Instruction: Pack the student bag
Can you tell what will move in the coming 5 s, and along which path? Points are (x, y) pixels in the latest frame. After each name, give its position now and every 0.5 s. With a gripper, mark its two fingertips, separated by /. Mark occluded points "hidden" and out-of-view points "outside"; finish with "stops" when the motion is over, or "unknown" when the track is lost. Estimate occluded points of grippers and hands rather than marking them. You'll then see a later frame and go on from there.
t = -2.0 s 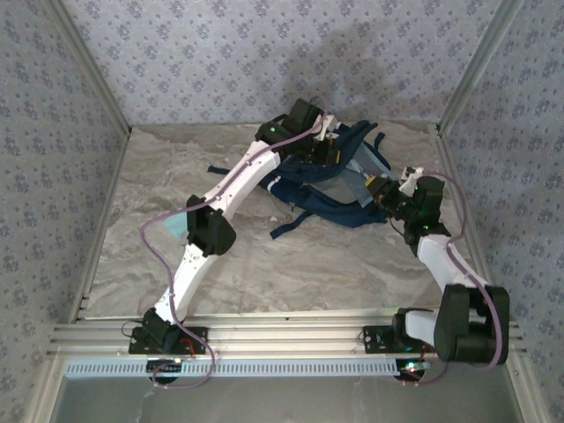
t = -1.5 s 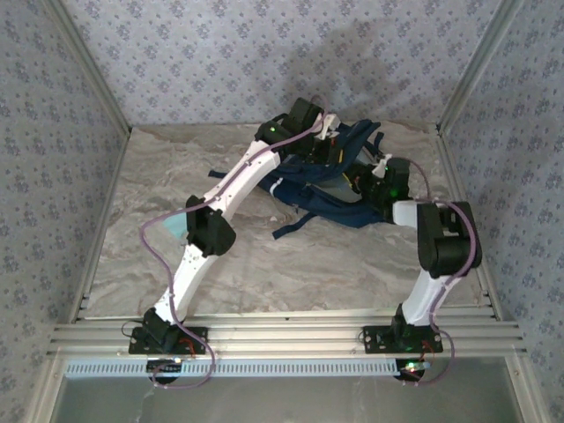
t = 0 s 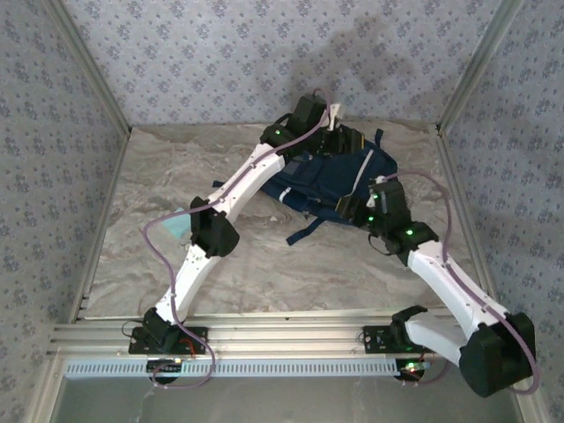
left gripper: (363, 137)/(361, 149) (311, 145)/(311, 159) (288, 154)/(284, 167) (286, 157)/(282, 167) (285, 156)/(281, 166) (285, 152)/(281, 162) (285, 149)/(280, 159) (284, 148)/(280, 158) (283, 147)/(278, 158) stops
right gripper: (337, 210)/(342, 198) (302, 208)/(308, 196) (300, 203)/(303, 193) (294, 197)/(299, 189) (291, 198)/(296, 190) (303, 203)/(307, 194) (318, 207)/(321, 198) (328, 213)/(331, 203) (319, 212)/(321, 203) (312, 210)/(315, 202) (321, 212)/(324, 203)

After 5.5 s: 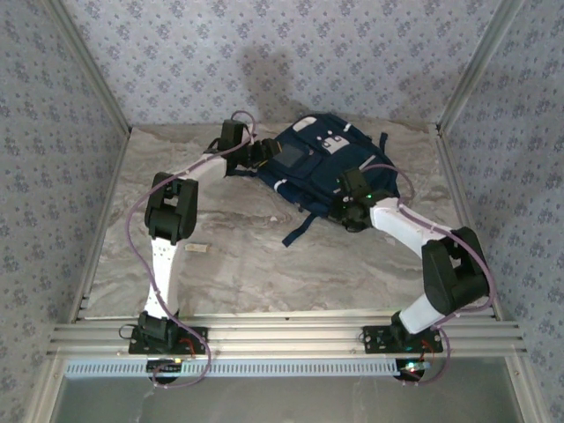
navy blue backpack: (329, 167) (319, 169) (311, 171) (308, 172) (307, 173) (312, 178) (318, 182) (319, 181) (313, 176) (314, 179) (315, 181)
left gripper: (280, 146)/(273, 158) (271, 153)/(261, 165) (267, 162)/(254, 175) (282, 179)/(266, 194) (283, 187)/(271, 197) (286, 189)/(275, 197) (284, 175)/(269, 186) (275, 164)/(253, 183) (268, 179)/(249, 200) (273, 185)/(257, 202) (278, 192)/(266, 203)
right gripper: (330, 213)/(333, 204) (308, 215)/(310, 206) (288, 215)/(289, 206) (278, 213)/(280, 204) (292, 218)/(293, 209) (333, 219)/(334, 210) (339, 222)/(340, 212) (298, 225)/(299, 216) (284, 214)/(285, 205) (311, 215)/(312, 206) (337, 216)/(338, 207)

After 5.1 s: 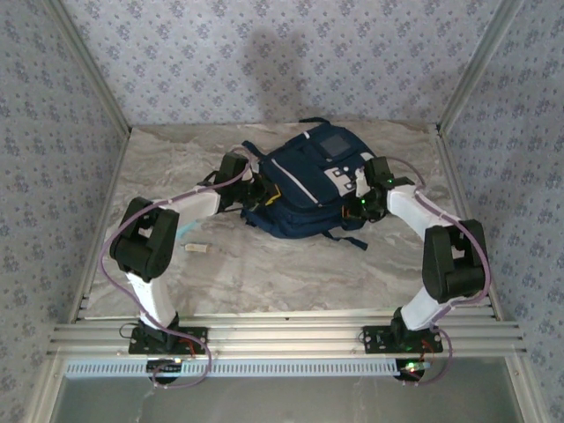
left gripper: (279, 193)/(268, 204) (275, 184)/(256, 202) (279, 174)/(259, 192) (283, 182)/(262, 199) (283, 193)/(265, 205) (285, 190)/(272, 200) (288, 183)/(275, 194) stops
right gripper: (343, 216)/(344, 207) (344, 212)/(345, 199) (326, 216)/(326, 204) (321, 220)/(320, 208) (315, 223)/(314, 213) (319, 216)/(317, 207) (318, 214)/(317, 205) (315, 215)/(314, 206) (312, 217)/(312, 207) (305, 218)/(305, 209) (295, 223)/(294, 213)

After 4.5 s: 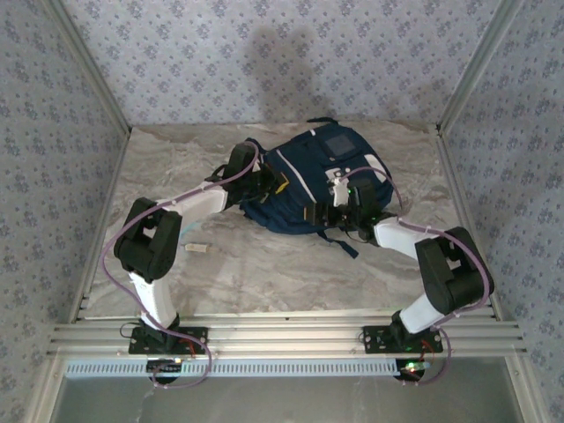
left gripper: (287, 182)/(274, 194) (289, 182)/(275, 194) (291, 180)/(276, 196) (293, 189)/(285, 201) (305, 205)/(293, 217) (309, 215)/(298, 225) (309, 220)/(300, 228) (312, 213)/(304, 222) (314, 209)/(308, 219) stops
right gripper: (305, 219)/(305, 209) (294, 224)/(293, 213) (292, 226)/(290, 216) (313, 215)/(314, 204) (320, 205)/(324, 195) (323, 202)/(327, 192) (325, 200)/(330, 191) (322, 200)/(327, 191) (320, 200)/(325, 191) (323, 203)/(328, 195) (331, 205)/(337, 197)

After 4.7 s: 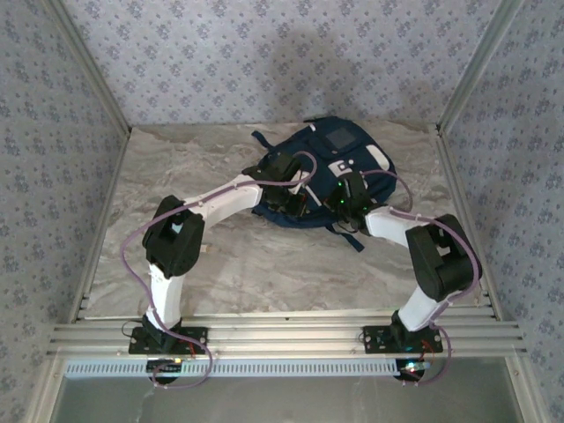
navy blue backpack: (323, 174) (327, 177) (331, 180) (332, 180) (331, 179) (330, 178) (330, 177) (329, 175) (330, 176) (326, 181) (315, 188)
left gripper: (305, 206)/(300, 216) (314, 208)/(306, 218) (323, 210)/(312, 221) (330, 219)/(316, 226) (335, 228)/(319, 232) (331, 223)/(320, 231) (325, 217)/(316, 226) (316, 209)/(307, 217) (296, 202)/(292, 210) (293, 202)/(289, 211) (318, 211)/(312, 220)
right gripper: (324, 204)/(330, 197) (335, 205)/(340, 197) (345, 206)/(350, 198) (346, 204)/(352, 196) (345, 201)/(350, 193) (343, 199)/(348, 191) (341, 197)/(347, 189) (339, 196)/(344, 188) (342, 198)/(348, 190) (348, 194)/(353, 186) (347, 181)/(352, 173)

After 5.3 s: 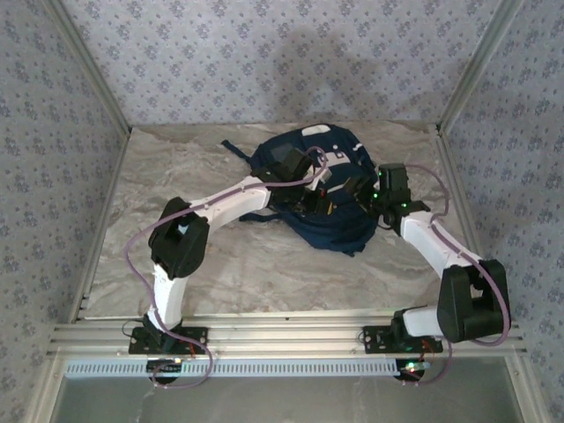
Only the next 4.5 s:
left gripper: (332, 204)/(328, 214) (330, 205)/(326, 215) (316, 212)/(312, 221) (287, 195)/(285, 204) (279, 182)/(277, 191) (251, 199)/(238, 211) (217, 228)/(199, 235) (184, 266)/(168, 260) (192, 261)/(177, 257) (193, 256)/(178, 252)
right gripper: (345, 188)/(351, 178) (344, 200)/(349, 191) (347, 198)/(353, 190) (351, 196)/(357, 188) (349, 190)/(356, 182) (322, 198)/(326, 184) (305, 204)/(307, 186) (303, 207)/(305, 190) stops

